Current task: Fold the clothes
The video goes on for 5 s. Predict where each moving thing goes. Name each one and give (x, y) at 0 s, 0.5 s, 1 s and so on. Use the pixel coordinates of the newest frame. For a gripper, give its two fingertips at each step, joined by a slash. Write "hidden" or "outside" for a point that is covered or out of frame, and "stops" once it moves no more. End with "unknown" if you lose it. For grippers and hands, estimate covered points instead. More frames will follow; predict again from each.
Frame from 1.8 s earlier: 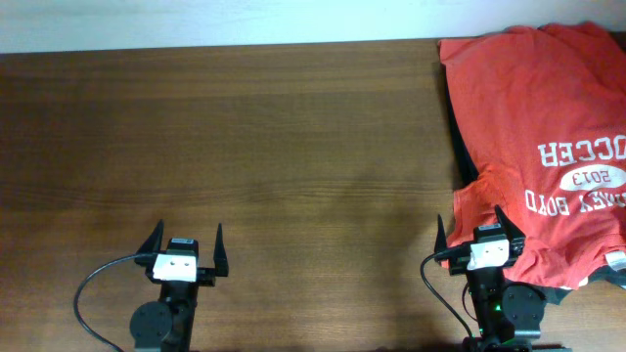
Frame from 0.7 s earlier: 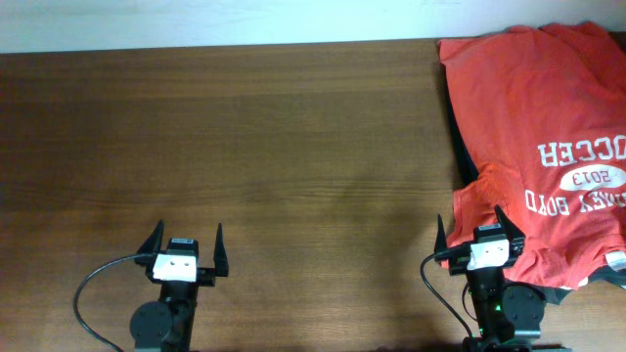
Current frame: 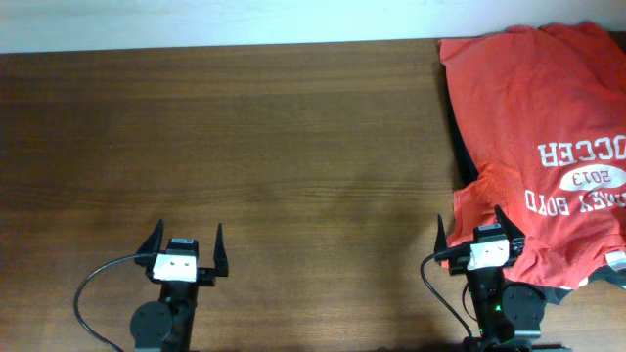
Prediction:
red soccer T-shirt: (550, 149) (550, 149) (550, 149) (550, 149) (550, 149) (550, 149) (550, 149) (550, 149) (550, 149) (550, 146) (532, 144)
robot's left gripper: (162, 223)/(216, 226) (162, 224)/(216, 225) (164, 220)/(217, 222) (167, 194)/(220, 197) (177, 187)/(228, 191) stops
robot's right gripper: (441, 216)/(495, 207) (440, 216)/(493, 208) (442, 219)/(495, 212) (445, 200)/(497, 192) (454, 208)/(505, 215) (443, 232)/(480, 239) (453, 236)/(458, 238) (458, 224)/(486, 233) (469, 227)/(482, 230) (482, 240)/(482, 240) (429, 186)/(429, 186)

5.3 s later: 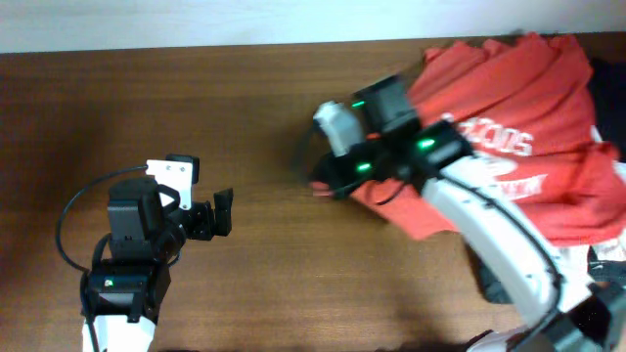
red soccer T-shirt: (505, 147) (480, 159) (447, 166) (382, 157) (318, 147) (266, 140) stops
robot's left gripper: (177, 187)/(228, 191) (183, 186)/(233, 192) (257, 210)/(294, 206) (320, 213)/(332, 212) (186, 127)/(186, 127) (146, 167)/(187, 147) (208, 225)/(246, 204) (212, 220)/(239, 203) (217, 222)/(242, 209) (211, 218)/(231, 208) (224, 213)/(224, 213)
robot's right gripper: (311, 176)/(311, 175) (311, 177)/(353, 159) (426, 169)/(474, 175) (441, 173)/(490, 184) (452, 177)/(503, 186) stops

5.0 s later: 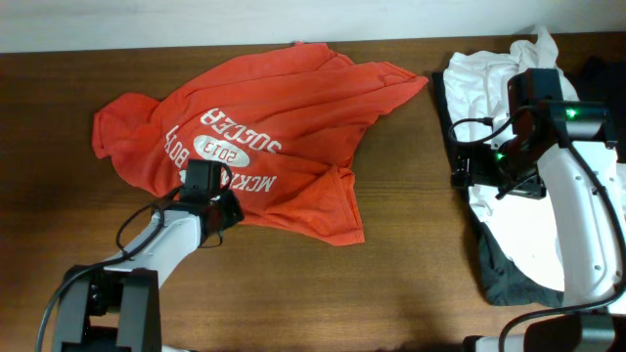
red soccer T-shirt: (266, 140) (231, 146) (231, 146) (231, 146) (230, 142) (227, 142) (225, 146) stops
robot's left gripper: (224, 213)/(224, 213) (80, 206)/(98, 185) (150, 275)/(182, 237) (198, 258)/(214, 245) (177, 251)/(177, 251) (128, 249)/(128, 249) stops
robot's right gripper: (453, 180)/(505, 189) (453, 181)/(505, 189) (454, 183)/(506, 191) (454, 183)/(506, 192) (446, 181)/(497, 190) (392, 182)/(427, 195) (363, 149)/(394, 147) (351, 153)/(370, 149) (368, 141)/(368, 141) (385, 148)/(425, 152) (371, 133)/(393, 133)

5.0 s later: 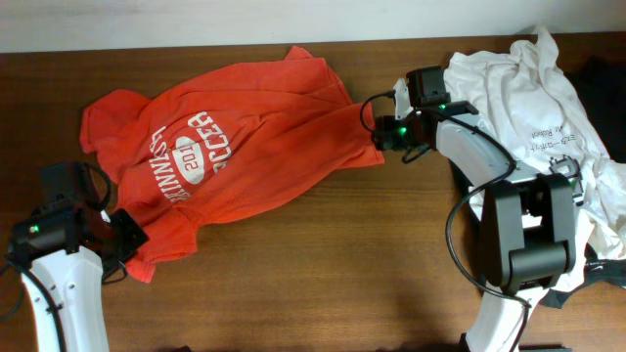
red soccer T-shirt: (223, 146) (224, 146) (228, 150) (237, 158) (243, 164) (241, 163) (239, 163) (239, 162) (239, 162) (239, 162) (239, 154)
robot's left gripper: (126, 251)/(126, 251) (126, 251)/(126, 251) (124, 248)/(124, 248) (124, 246)/(124, 246) (124, 246)/(124, 246) (124, 247)/(124, 247) (124, 245)/(124, 245) (123, 241)/(123, 241) (123, 240)/(123, 240) (123, 240)/(123, 240) (121, 235)/(121, 235)
robot's right gripper: (372, 137)/(394, 137) (368, 126)/(379, 126) (406, 131)/(419, 132) (404, 158)/(430, 161) (353, 122)/(380, 117) (353, 108)/(353, 108) (364, 130)/(405, 128) (391, 165)/(429, 168) (383, 176)/(417, 185) (378, 170)/(405, 178) (393, 167)/(393, 168)

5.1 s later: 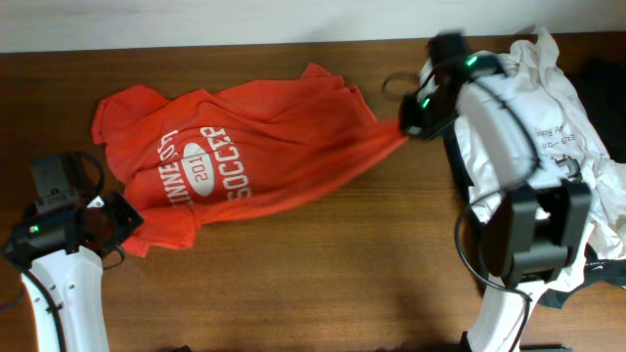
red soccer T-shirt: (239, 152) (256, 153) (269, 164) (269, 164) (269, 164) (269, 164) (269, 164) (266, 160) (264, 140) (314, 186) (293, 155)
robot's left gripper: (118, 225)/(118, 225) (112, 214)/(112, 214) (115, 220)/(115, 220) (116, 221)/(116, 221) (117, 222)/(117, 222) (117, 222)/(117, 222) (117, 223)/(117, 223) (116, 219)/(116, 219) (65, 147)/(65, 147) (9, 124)/(9, 124) (67, 31)/(67, 31)
robot's right gripper: (407, 127)/(409, 127) (441, 142)/(443, 142) (440, 158)/(455, 159) (407, 218)/(427, 221) (393, 227)/(412, 232) (398, 224)/(403, 225) (405, 219)/(407, 219) (415, 177)/(416, 177) (459, 84)/(459, 84) (571, 94)/(571, 94) (449, 6)/(449, 6)

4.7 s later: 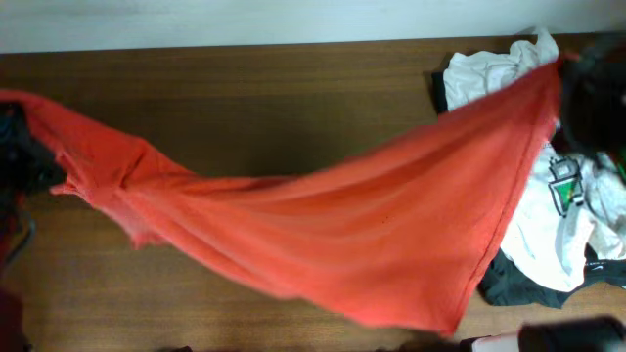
red soccer T-shirt: (338, 211) (262, 117) (252, 20) (280, 105) (291, 162) (289, 171) (285, 163) stops
robot's left gripper: (22, 105)/(22, 105) outside (76, 38)/(76, 38) (166, 193)/(166, 193) (140, 224)/(140, 224) (126, 225)/(126, 225) (154, 175)/(154, 175) (150, 166)/(185, 147) (179, 200)/(220, 191) (208, 206)/(212, 206) (197, 165)/(218, 163)
robot's right gripper: (554, 58)/(554, 58) outside (480, 31)/(480, 31) (446, 153)/(446, 154) (458, 220)/(459, 220) (458, 194)/(458, 194) (434, 161)/(435, 161) (415, 156)/(443, 159) (417, 198)/(426, 199) (415, 203)/(423, 203) (415, 204)/(423, 205)

